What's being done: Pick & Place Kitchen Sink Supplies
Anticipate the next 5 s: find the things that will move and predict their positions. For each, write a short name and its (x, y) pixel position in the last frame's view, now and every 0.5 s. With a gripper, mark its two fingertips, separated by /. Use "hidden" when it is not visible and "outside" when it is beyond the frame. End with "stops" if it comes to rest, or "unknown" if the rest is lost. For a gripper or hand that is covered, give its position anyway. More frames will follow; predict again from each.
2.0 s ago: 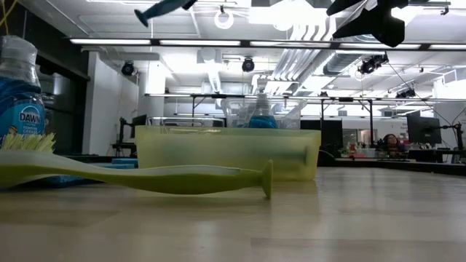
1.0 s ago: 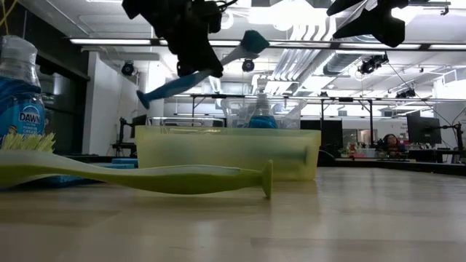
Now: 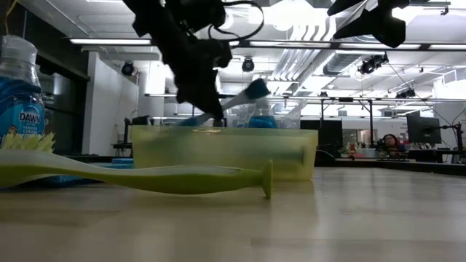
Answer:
blue dish brush: (213, 113) (216, 119) (211, 133) (208, 139) (210, 133) stops
robot's left gripper: (219, 117)/(220, 115) (217, 124)/(218, 123) (214, 126)/(217, 123) (214, 125)/(217, 122) (207, 117)/(210, 113) (196, 72)/(197, 66) (145, 55)/(148, 50) (109, 38)/(113, 35) (90, 3)/outside (80, 12)/outside outside
robot's right gripper: (327, 16)/(333, 36) (328, 15)/(333, 36) (328, 15)/(333, 36) (328, 15)/(334, 36) (329, 15)/(334, 36) (331, 18)/(336, 39) (332, 19)/(337, 40) (336, 17)/(339, 39) (338, 18)/(340, 40) (342, 20)/(342, 41) (351, 26)/(350, 47)

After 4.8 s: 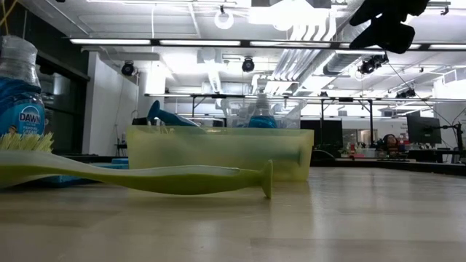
blue Dawn dish soap bottle: (16, 111) (16, 111) (16, 111) (16, 111) (16, 111) (16, 111) (16, 111) (16, 111) (17, 111) (23, 105) (41, 66)
robot's left gripper: (67, 2)/outside outside outside outside outside outside outside/(0, 102) outside/(39, 118) outside/(25, 130) (3, 128)/(16, 130) (34, 84)/(45, 83)
robot's right gripper: (351, 26)/(350, 47) (349, 26)/(350, 48) (344, 28)/(348, 49) (345, 28)/(348, 49) (347, 31)/(351, 52) (348, 30)/(353, 52) (349, 30)/(354, 52) (350, 37)/(354, 59) (348, 44)/(352, 66) (346, 41)/(350, 64) (346, 34)/(349, 59)

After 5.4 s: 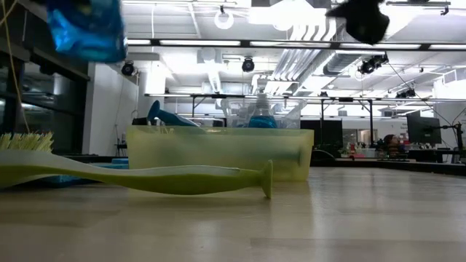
blue Dawn dish soap bottle: (84, 10) (200, 5) (298, 0) (304, 0) (304, 0) (301, 0) (300, 0) (300, 0) (299, 0) (298, 1) (304, 6)
robot's left gripper: (83, 13)/(90, 5) outside outside outside outside outside outside outside outside outside outside
robot's right gripper: outside/(325, 17) outside outside outside outside outside outside outside outside outside outside

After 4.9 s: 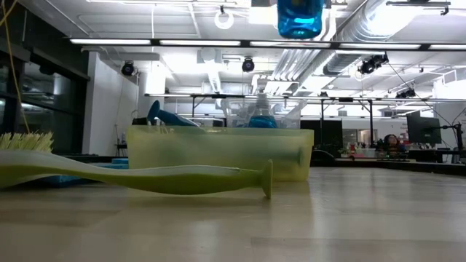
blue Dawn dish soap bottle: (300, 4) (322, 10) (327, 31) (312, 43) (290, 57) (279, 76) (281, 93) (283, 107) (283, 113) (281, 115) (280, 117)
robot's left gripper: outside outside (232, 46)/(244, 37) (205, 43)/(216, 31) (167, 25)/(172, 11) (156, 17)/(157, 1) stops
robot's right gripper: outside outside (321, 9)/(318, 17) (307, 26)/(307, 33) (281, 29)/(285, 37) (270, 60)/(277, 65) (274, 70)/(282, 75) (276, 90)/(285, 94) (275, 99)/(284, 104) (274, 101)/(283, 105) (270, 104)/(279, 108)

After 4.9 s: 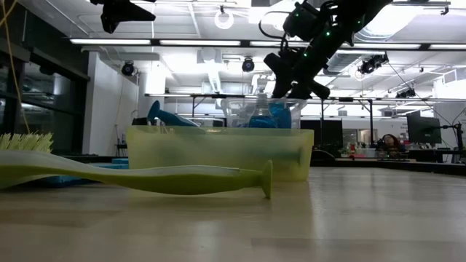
blue Dawn dish soap bottle: (280, 116) (277, 118) (277, 118) (276, 122) (274, 127) (273, 129) stops
robot's left gripper: (155, 16)/outside (155, 16)/outside (155, 16)/outside (155, 16)/outside (155, 16)/outside (155, 16)/outside (155, 16)/outside (155, 15)/outside (155, 17)/outside (150, 26)/(154, 8) (136, 53)/(147, 39)
robot's right gripper: (270, 104)/(279, 108) (267, 101)/(274, 105) (266, 101)/(273, 104) (266, 101)/(272, 104) (263, 112)/(270, 115) (265, 114)/(272, 116) (263, 111)/(273, 115) (269, 87)/(279, 94) (283, 51)/(292, 61) (298, 20)/(302, 34) (321, 7)/(320, 27)

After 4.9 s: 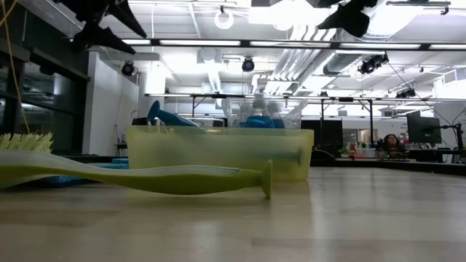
blue sponge: (128, 164) (128, 164) (128, 164) (128, 164) (128, 164) (128, 164) (128, 164) (126, 164) (125, 162) (125, 158) (126, 146)
robot's left gripper: (137, 50)/(147, 35) (142, 79)/(154, 69) (140, 102)/(151, 94) (128, 135)/(140, 130) (113, 148)/(127, 147) (110, 155)/(124, 155) (112, 156)/(123, 156) (113, 156)/(118, 156) (114, 157)/(114, 157) (116, 145)/(116, 145) (118, 131)/(118, 131)
robot's right gripper: (316, 8)/(316, 27) (330, 4)/(328, 27) (332, 13)/(335, 34) (330, 17)/(335, 36) stops

